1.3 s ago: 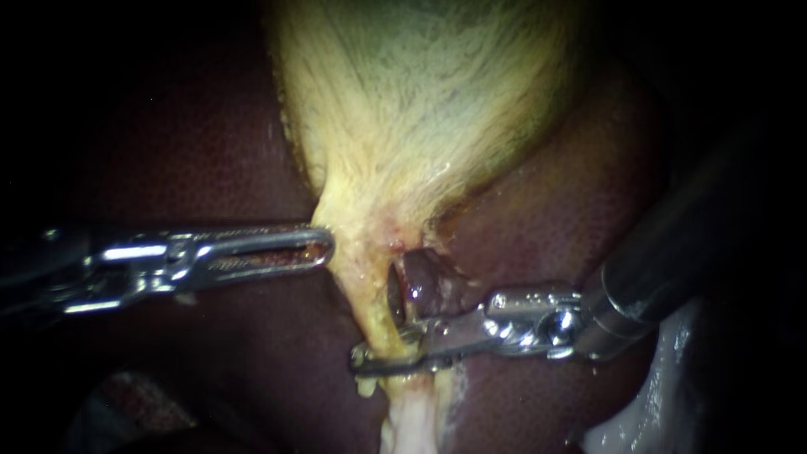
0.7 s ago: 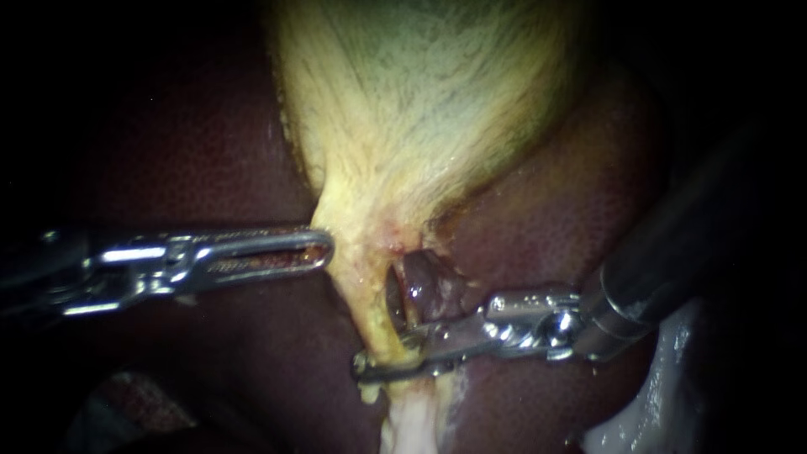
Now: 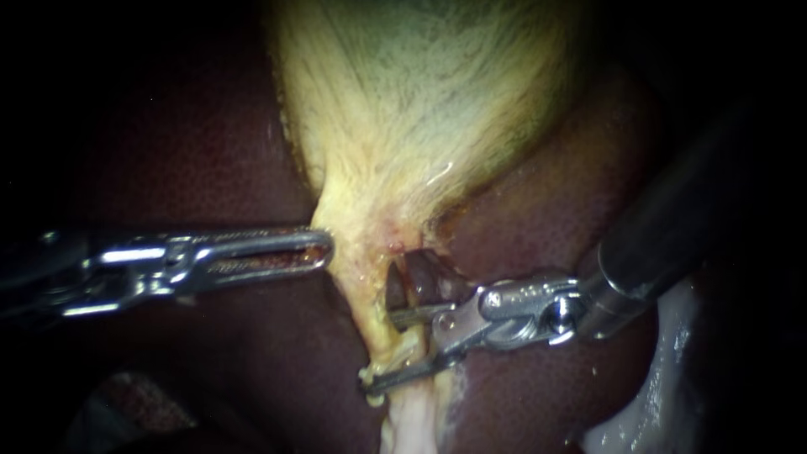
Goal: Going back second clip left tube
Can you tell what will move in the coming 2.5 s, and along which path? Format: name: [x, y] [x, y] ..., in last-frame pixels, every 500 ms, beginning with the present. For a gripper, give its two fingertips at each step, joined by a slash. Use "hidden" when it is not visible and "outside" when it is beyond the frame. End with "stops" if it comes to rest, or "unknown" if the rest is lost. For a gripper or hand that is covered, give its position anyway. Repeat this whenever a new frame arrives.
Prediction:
right gripper: [369, 322]/[368, 390] [369, 314]/[371, 391] [371, 315]/[370, 392] [401, 311]/[407, 387] [469, 272]/[478, 349] [491, 254]/[501, 334]

